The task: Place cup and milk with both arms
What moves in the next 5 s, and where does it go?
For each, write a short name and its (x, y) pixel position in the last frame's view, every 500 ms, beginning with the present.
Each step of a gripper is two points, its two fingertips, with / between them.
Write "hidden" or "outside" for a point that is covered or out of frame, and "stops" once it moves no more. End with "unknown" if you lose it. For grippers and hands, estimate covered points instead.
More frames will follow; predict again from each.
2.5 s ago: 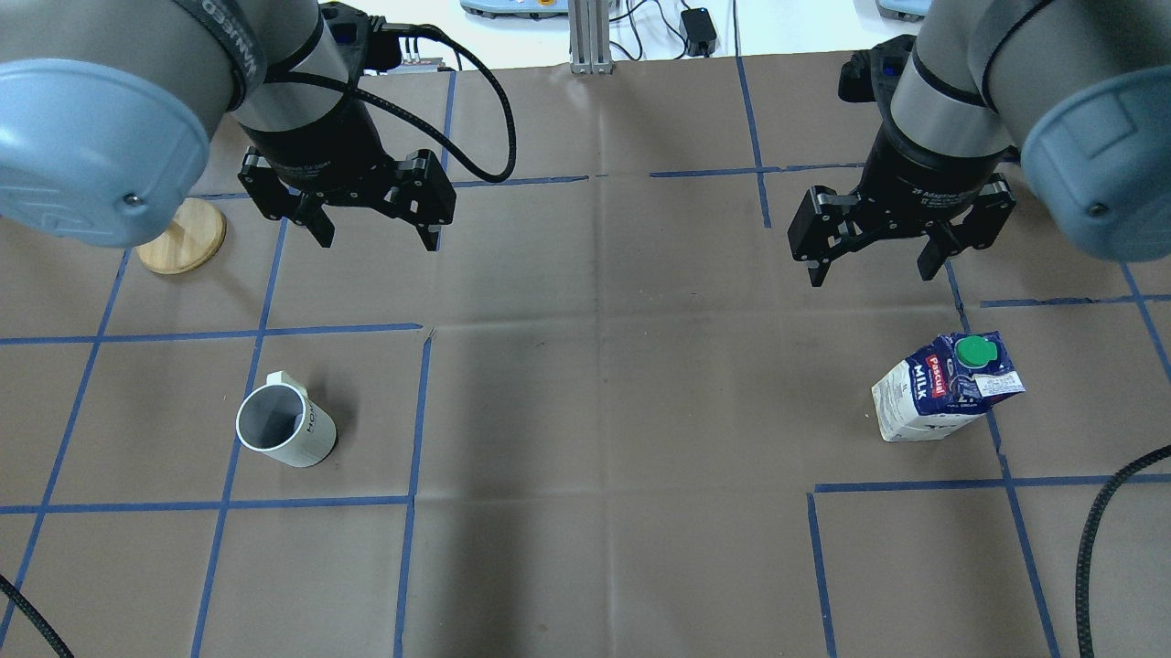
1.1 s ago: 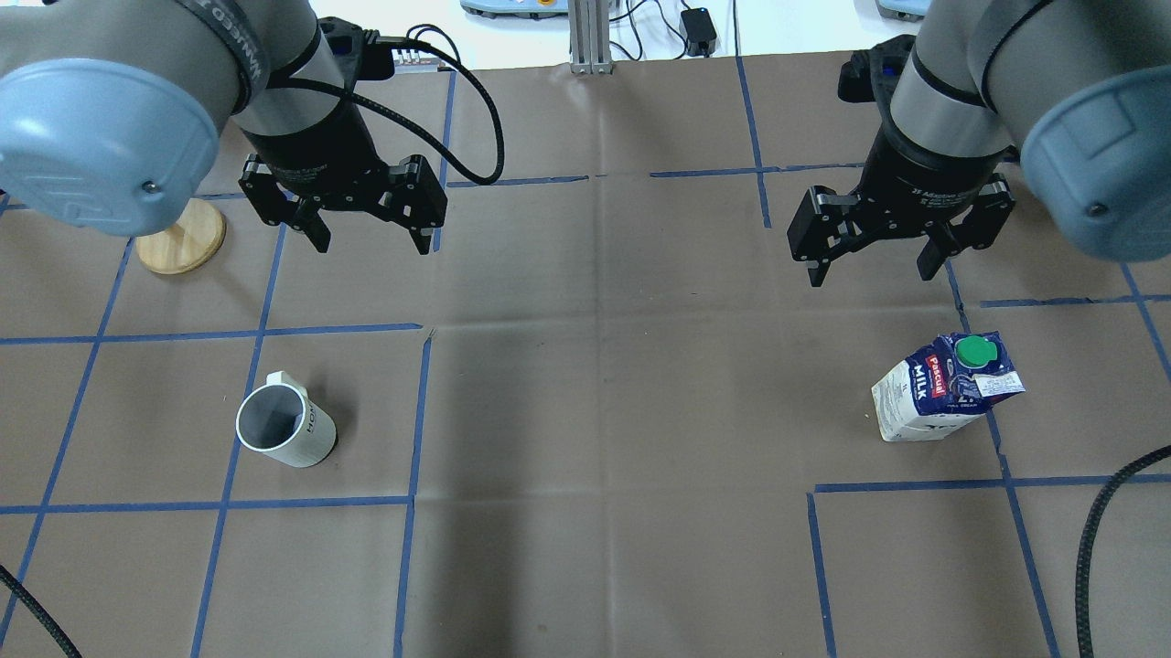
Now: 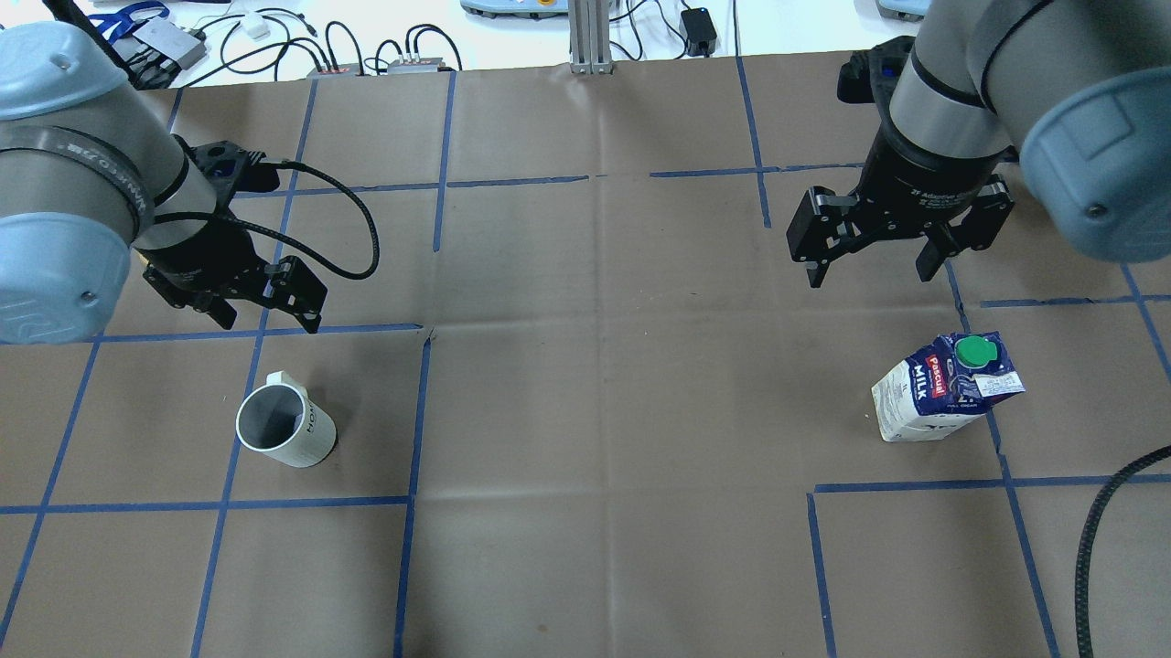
white mug: (285, 422) (285, 422) (285, 422) (285, 422) (285, 423) (285, 424) (281, 428) (305, 391) (375, 320) (479, 245) (563, 201)
robot's left gripper: (235, 321)/(312, 325) (183, 340)/(254, 346) (194, 387)/(262, 392) (194, 420)/(260, 424) (197, 433)/(261, 435) (210, 431)/(264, 433) (243, 429)/(246, 429) (267, 399)/(269, 399) (333, 322)/(336, 322) (445, 245)/(447, 245) (538, 199)/(541, 199)

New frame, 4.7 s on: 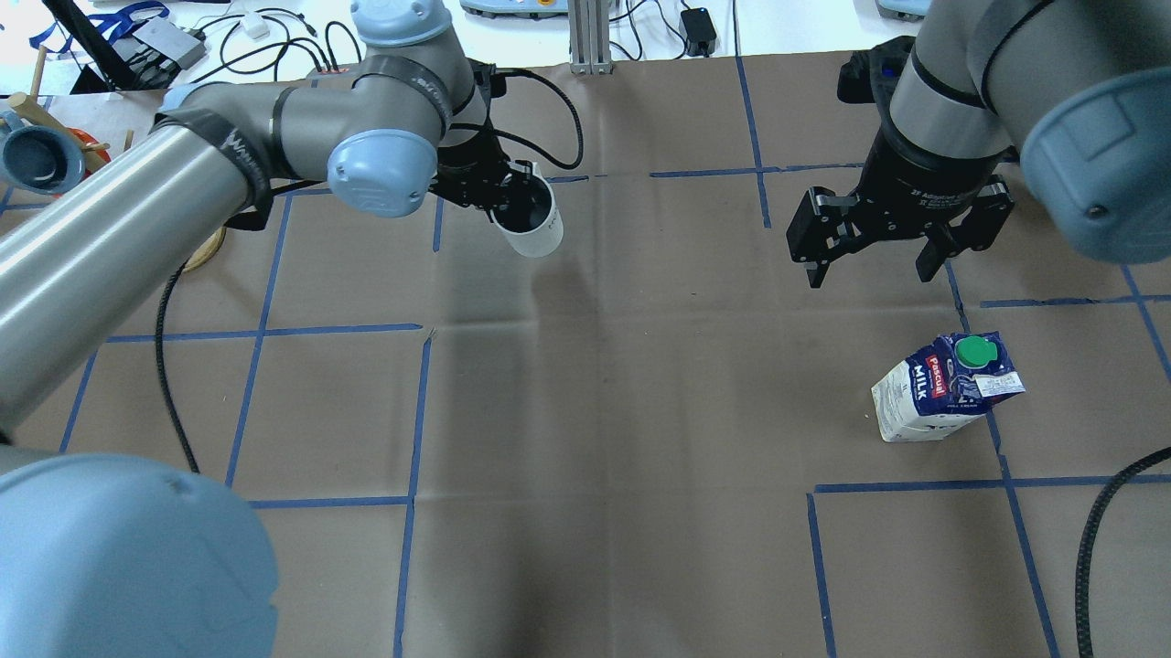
white mug: (527, 214) (578, 198) (578, 209) stops
robot's left gripper: (493, 217)/(495, 217) (549, 196)/(552, 196) (548, 208)/(550, 208) (538, 214)/(558, 213) (514, 207)/(574, 205) (489, 212)/(557, 209) (458, 218)/(530, 215) (400, 237)/(482, 231) (311, 306)/(402, 297) (293, 319)/(385, 308) (284, 315)/(376, 302)
robot's right gripper: (818, 277)/(917, 272) (818, 277)/(918, 272) (818, 277)/(918, 272) (818, 277)/(917, 272) (818, 277)/(918, 272) (825, 275)/(924, 268) (947, 280)/(1049, 268) (958, 307)/(1057, 298) (936, 330)/(1026, 319) (923, 346)/(1007, 335) (928, 349)/(1010, 340)

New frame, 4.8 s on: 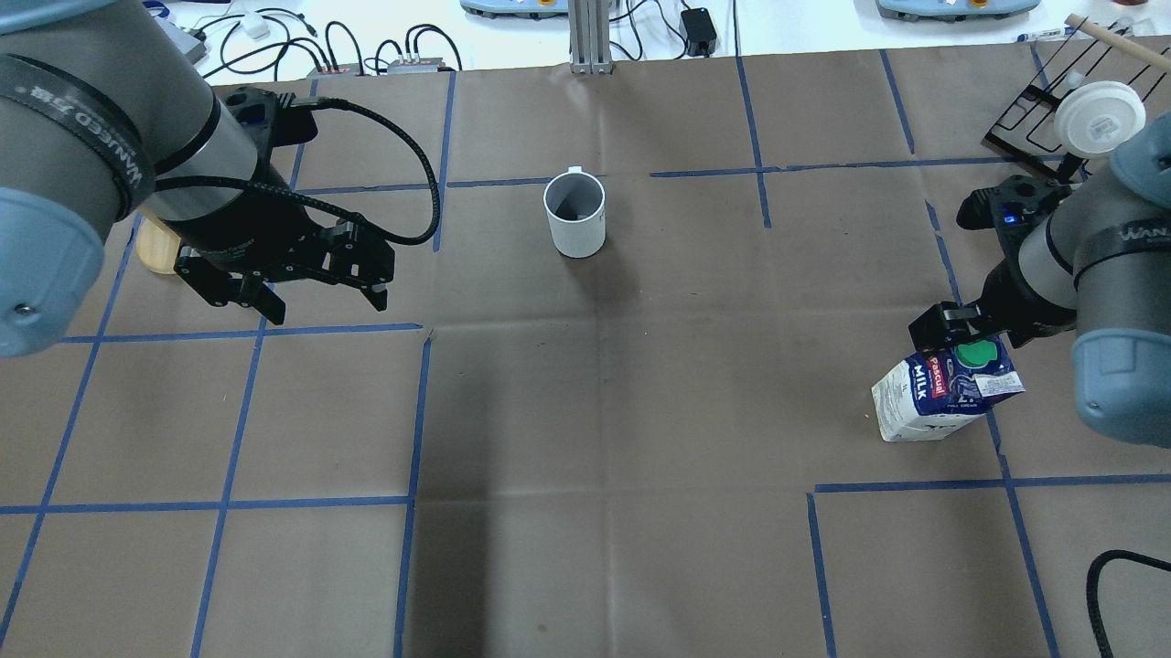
blue and white milk carton: (942, 387) (942, 387) (943, 387) (948, 371) (941, 324) (827, 220) (700, 181) (639, 181) stops
robot's right gripper: (927, 348)/(1010, 338) (929, 356)/(1004, 347) (936, 361)/(989, 355) (951, 341)/(996, 336) (942, 272)/(989, 269) (822, 176)/(865, 173) (675, 133)/(714, 131) (625, 141)/(661, 138) (621, 139)/(690, 134) (690, 131)/(773, 122) (830, 222)/(934, 219)

